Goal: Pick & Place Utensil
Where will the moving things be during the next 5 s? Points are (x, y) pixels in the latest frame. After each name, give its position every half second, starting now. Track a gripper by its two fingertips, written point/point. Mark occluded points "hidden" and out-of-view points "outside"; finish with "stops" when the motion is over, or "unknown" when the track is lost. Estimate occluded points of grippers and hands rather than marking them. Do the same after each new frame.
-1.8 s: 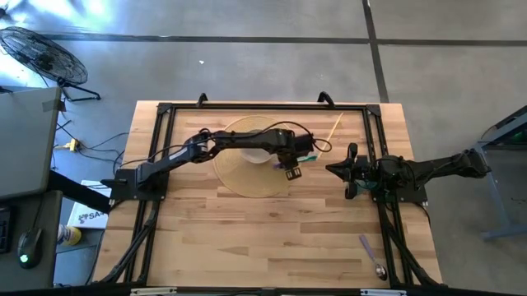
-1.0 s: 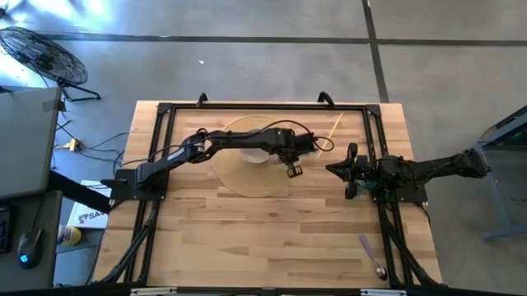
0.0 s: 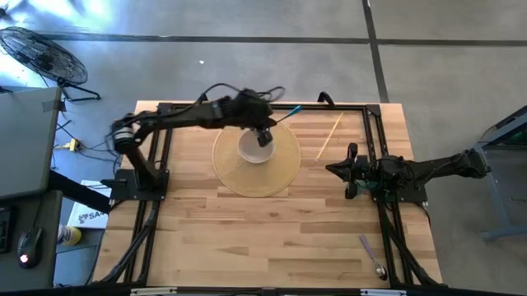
fork with teal handle: (282, 119) (276, 126) (270, 133) (267, 138) (267, 141) stops
robot's left gripper: (277, 124)/(277, 124) (262, 135)/(262, 135) (266, 138)/(266, 138) (268, 139)/(268, 139) (267, 141)/(267, 142) (266, 143)/(267, 144) (268, 138)/(268, 139) (270, 142)/(271, 144) (260, 157)/(260, 159) (244, 154)/(244, 156) (245, 154)/(245, 155)

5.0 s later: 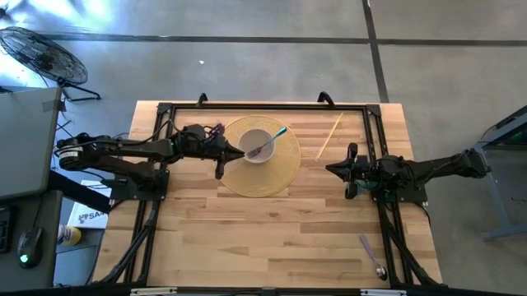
robot's left gripper: (245, 154)/(245, 155) (246, 151)/(246, 153) (248, 133)/(248, 135) (248, 133)/(248, 135) (254, 156)/(254, 158) (253, 174)/(253, 176) (249, 181)/(249, 183) (232, 200)/(232, 202) (230, 189)/(231, 190) (234, 185)/(235, 186) (240, 179)/(241, 181)
robot's right gripper: (326, 168)/(326, 167) (326, 168)/(326, 167) (326, 168)/(326, 167) (326, 168)/(326, 167) (325, 168)/(326, 167) (329, 160)/(329, 159) (324, 170)/(324, 170) (313, 204)/(313, 204) (305, 213)/(305, 213) stops

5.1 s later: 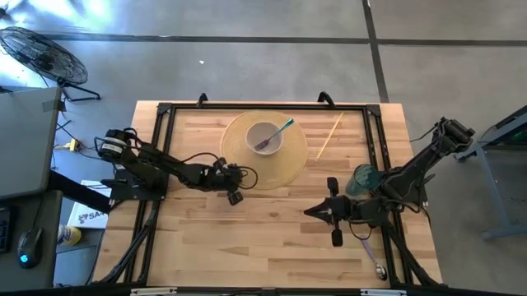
translucent teal cup: (360, 181) (360, 181) (360, 181) (360, 181) (359, 179) (354, 169) (354, 169) (356, 165) (357, 161) stops
robot's left gripper: (241, 179)/(242, 181) (245, 180)/(245, 182) (242, 172)/(243, 173) (243, 174)/(244, 175) (243, 176)/(244, 178) (242, 177)/(242, 179) (236, 194)/(237, 195) (232, 208)/(233, 210) (232, 208)/(233, 209) (229, 204)/(229, 206) (226, 180)/(227, 181)
robot's right gripper: (305, 213)/(305, 213) (308, 201)/(308, 198) (337, 207)/(341, 191) (360, 223)/(373, 211) (351, 200)/(367, 192) (337, 193)/(352, 187) (340, 199)/(355, 194) (341, 185)/(358, 181) (338, 179)/(355, 176) (332, 185)/(349, 180) (320, 194)/(336, 185)

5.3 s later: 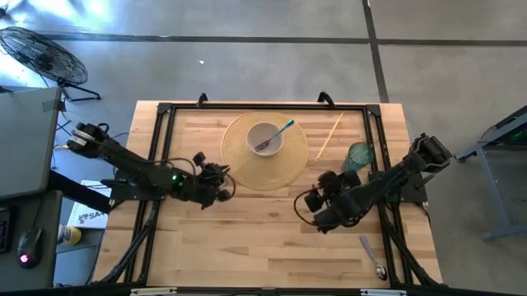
translucent teal cup: (357, 159) (357, 159) (357, 159) (357, 159) (356, 159) (354, 159) (350, 151) (350, 151) (350, 151) (349, 148) (346, 143)
robot's left gripper: (229, 167)/(230, 169) (240, 143)/(241, 145) (241, 140)/(242, 141) (244, 155)/(245, 156) (245, 157)/(245, 158) (243, 160)/(244, 161) stops
robot's right gripper: (314, 183)/(330, 173) (316, 168)/(333, 160) (324, 182)/(340, 174) (345, 187)/(362, 180) (351, 172)/(367, 166) (347, 170)/(364, 165) (338, 163)/(354, 159) (338, 171)/(355, 168) (336, 178)/(352, 175) (337, 167)/(353, 164) (333, 156)/(350, 154)

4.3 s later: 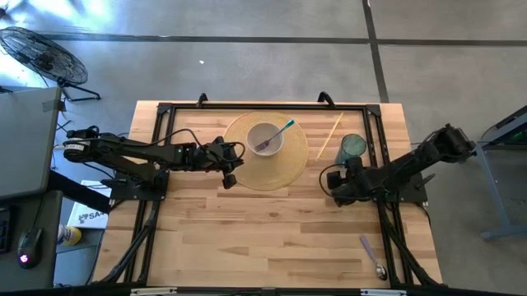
translucent teal cup: (351, 150) (347, 145) (343, 140) (343, 139) (343, 139) (344, 137) (342, 134) (339, 131) (333, 126) (314, 120) (306, 122)
robot's left gripper: (244, 161)/(244, 162) (243, 162)/(243, 164) (243, 162)/(243, 164) (243, 162)/(244, 163) (244, 161)/(244, 163) (244, 161)/(244, 163) (244, 161)/(244, 163) (244, 161)/(244, 163) (242, 162)/(243, 163) (238, 158)/(239, 160) (233, 158)/(234, 159)
robot's right gripper: (337, 171)/(353, 169) (334, 159)/(351, 157) (332, 152)/(348, 149) (333, 153)/(348, 148) (332, 154)/(348, 148) (330, 149)/(348, 143) (328, 139)/(345, 133) (327, 135)/(343, 128) (318, 131)/(333, 123) (300, 126)/(314, 117) (293, 129)/(307, 119)

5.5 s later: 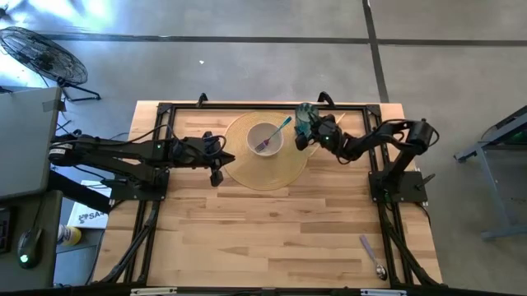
robot's right gripper: (295, 127)/(308, 118) (292, 129)/(304, 119) (291, 132)/(302, 120) (291, 131)/(303, 120) (291, 133)/(303, 120) (292, 137)/(304, 125) (293, 139)/(305, 127) (293, 137)/(306, 124) (306, 147)/(317, 133) (315, 143)/(331, 134) (323, 137)/(340, 136)

